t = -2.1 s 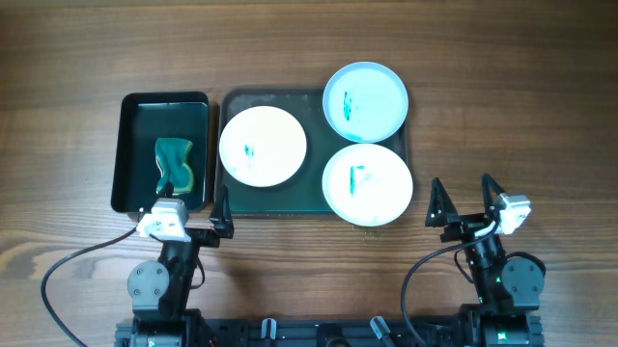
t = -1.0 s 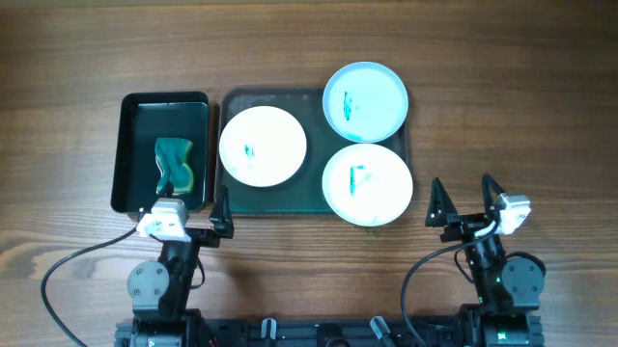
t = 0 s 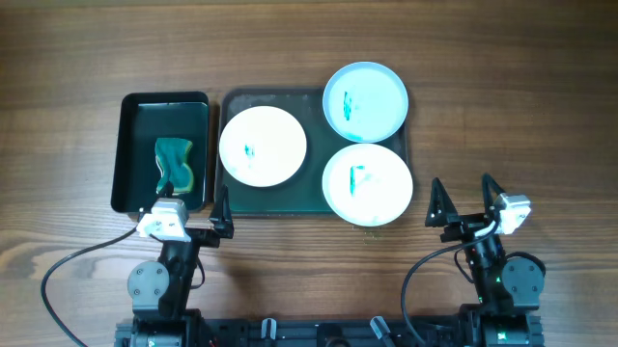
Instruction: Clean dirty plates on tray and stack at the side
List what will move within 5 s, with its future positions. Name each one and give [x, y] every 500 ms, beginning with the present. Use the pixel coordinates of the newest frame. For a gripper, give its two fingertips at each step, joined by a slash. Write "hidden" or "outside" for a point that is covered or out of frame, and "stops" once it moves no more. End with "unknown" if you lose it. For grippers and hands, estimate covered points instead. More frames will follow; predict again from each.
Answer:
green and yellow sponge: [174, 165] [174, 165] [174, 165] [174, 165] [174, 165] [174, 165] [174, 165] [174, 165] [175, 161] [176, 150] [178, 139]
robot's left gripper: [170, 184]/[220, 186] [170, 184]/[220, 186] [170, 184]/[220, 186] [170, 184]/[220, 186] [170, 184]/[220, 186] [149, 169]/[204, 167] [173, 152]/[222, 145] [136, 175]/[181, 152] [131, 181]/[174, 158] [154, 177]/[181, 169] [173, 171]/[173, 171]
robot's right gripper: [437, 179]/[483, 175] [437, 179]/[483, 175] [437, 179]/[483, 175] [437, 179]/[483, 175] [446, 176]/[493, 176] [439, 140]/[487, 142] [395, 128]/[431, 135] [300, 133]/[318, 134] [304, 146]/[305, 146] stops

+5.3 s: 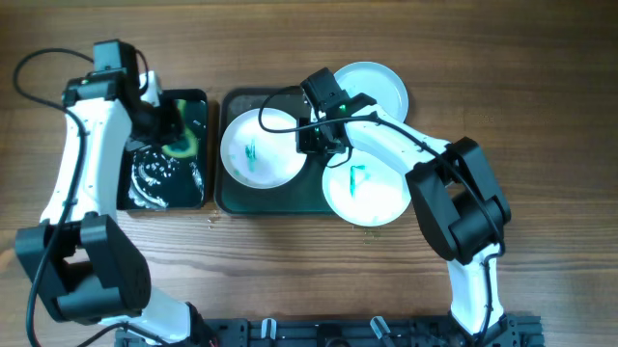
green and yellow sponge: [180, 133] [245, 153] [256, 160] [263, 156] [237, 144] [178, 105] [175, 107] [187, 107] [211, 103] stops
white plate: [264, 148] [264, 148] [262, 148] [261, 148] [266, 146] [285, 136] [282, 128] [342, 107] [456, 109] [460, 133] [461, 138]
robot's left gripper: [177, 136]/[177, 136] [246, 154]/[246, 154] [268, 163]/[268, 163] [278, 147]/[278, 147] [232, 156]/[232, 156] [164, 101]/[165, 100] [165, 101]/[165, 101] [175, 100]/[175, 100] [208, 97]/[208, 97] stops
robot's right gripper: [303, 147]/[303, 147] [302, 147]/[302, 147] [301, 147]/[301, 147] [302, 147]/[302, 147] [300, 148]/[301, 148] [329, 112]/[330, 112] [327, 99]/[327, 99] [327, 108]/[328, 108] [505, 133]/[505, 133] [482, 167]/[498, 179] [407, 190]/[421, 194]

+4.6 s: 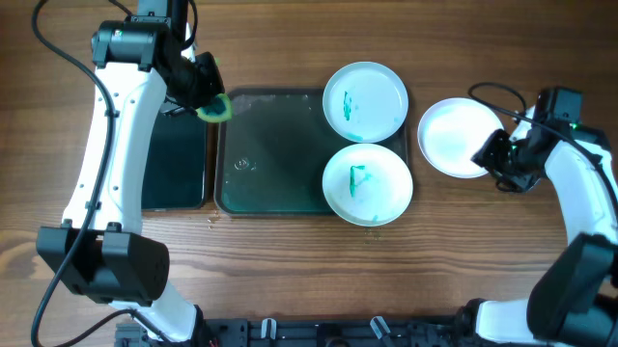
green and yellow sponge: [214, 104] [214, 104] [214, 105] [237, 121] [257, 137] [261, 155] [283, 163] [294, 160] [295, 159] [262, 154] [252, 155]
white plate: [367, 184] [367, 184] [342, 187] [306, 170] [279, 157] [277, 156] [275, 155] [275, 154] [274, 152] [276, 156] [295, 162]
robot's left gripper: [209, 97]/[209, 97] [209, 97]/[209, 97] [209, 99]/[209, 99] [221, 109]/[221, 109] [259, 132]/[259, 132] [262, 140]/[262, 139] [274, 169]/[274, 169] [264, 157]/[264, 157] [295, 166]/[295, 166] [257, 149]/[257, 149] [227, 104]/[227, 104]
robot's right gripper: [474, 159]/[490, 171] [401, 191]/[413, 194] [382, 187]/[382, 187] [330, 165]/[331, 165] [320, 156]/[325, 157] [314, 148]/[315, 148] [314, 151]/[314, 151] [314, 151]/[314, 151] [314, 152]/[314, 152] [314, 154]/[314, 154] [336, 161]/[337, 161]

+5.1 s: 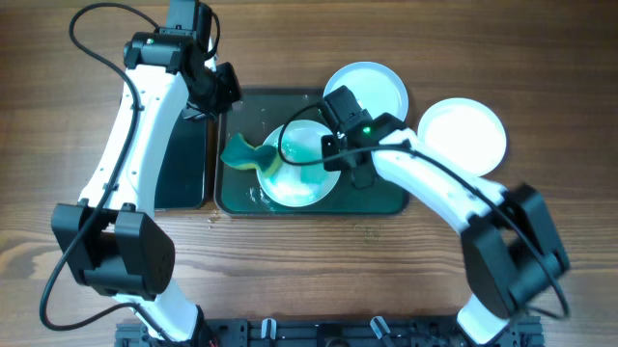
green and yellow sponge: [251, 155] [257, 160] [265, 162] [262, 145] [247, 136] [244, 142] [245, 143] [248, 146] [253, 151] [260, 156] [265, 158]
white plate: [298, 163] [301, 160] [301, 160] [300, 161] [320, 128] [372, 109] [430, 105] [458, 112] [460, 129] [462, 137] [462, 137]
light blue plate: [365, 102] [365, 102] [365, 102] [365, 102] [365, 102] [365, 102] [365, 102] [365, 102] [365, 102] [365, 102] [350, 117]
robot's left gripper: [228, 105]/[228, 105] [244, 156]/[264, 143] [246, 163]/[260, 146] [252, 157]/[252, 157] [229, 124]/[229, 124] [231, 128]/[231, 128] [232, 129]/[232, 129] [233, 130]/[233, 130] [235, 130]/[235, 130] [254, 147]/[254, 146] [255, 147]/[255, 147]
robot's right gripper: [340, 155]/[340, 155] [340, 146]/[340, 146] [341, 147]/[341, 147] [339, 148]/[340, 148] [370, 114]/[370, 114] [360, 97]/[361, 97] [403, 103]/[403, 103] [524, 141]/[524, 141] [469, 102]/[495, 115] [402, 94]/[416, 97] [402, 103]/[402, 103]

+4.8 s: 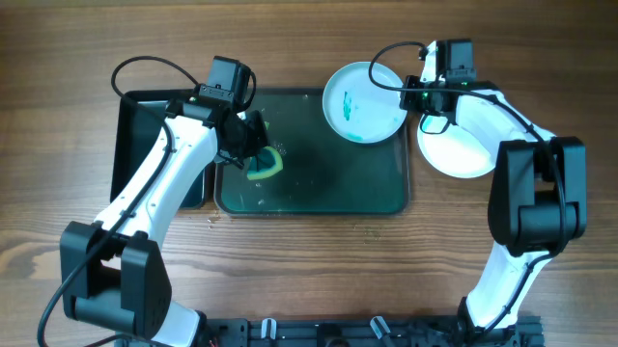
green and yellow sponge: [265, 159] [265, 156] [267, 156] [286, 157] [300, 157] [301, 157] [271, 149] [245, 127] stops
light blue plate: [365, 102] [329, 137] [310, 158] [305, 154] [301, 153] [299, 154] [302, 155] [324, 154] [340, 139] [349, 146] [427, 121]
robot's left gripper: [255, 147]/[255, 147] [256, 141]/[256, 141] [262, 147]/[262, 147] [296, 139]/[296, 139] [264, 153]/[264, 153] [313, 158]/[313, 158] [260, 142]/[260, 142] [237, 112]/[237, 112] stops
robot's right gripper: [404, 94]/[406, 94] [363, 146]/[363, 146] [346, 156]/[346, 156] [342, 156]/[343, 156] [338, 157]/[338, 157] [338, 158]/[338, 158] [337, 158]/[338, 158] [382, 130]/[382, 130] [378, 105]/[379, 105] [364, 121]/[364, 121] [488, 119]/[488, 119]

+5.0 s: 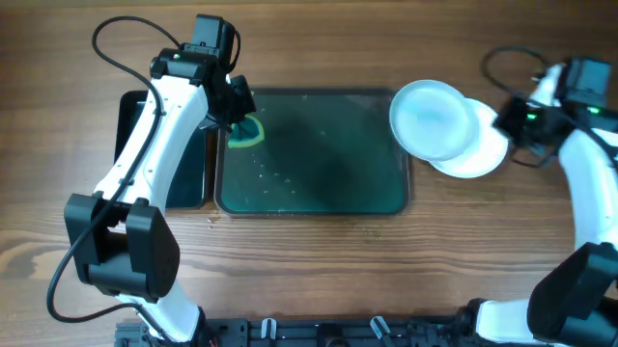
green and yellow sponge: [246, 129] [245, 130] [245, 132] [214, 138] [182, 144] [156, 148] stops
light blue plate: [433, 120] [434, 120] [456, 133] [459, 134] [462, 135] stops
robot's left gripper: [237, 114]/[237, 114] [237, 115]/[237, 115] [237, 117]/[237, 117] [203, 132]/[203, 132] [147, 148]/[171, 144] [160, 103]/[210, 97] [161, 103]/[211, 97] [162, 104]/[211, 97] [162, 104]/[211, 97] [171, 92]/[223, 90] [176, 183]/[226, 188]
robot's right gripper: [500, 121]/[500, 122] [463, 116]/[468, 119] [477, 156]/[479, 157] [483, 107]/[500, 116] [433, 110]/[453, 115] [455, 132]/[510, 133] [473, 174]/[534, 175] [428, 182]/[480, 166] [429, 183]/[476, 173] stops

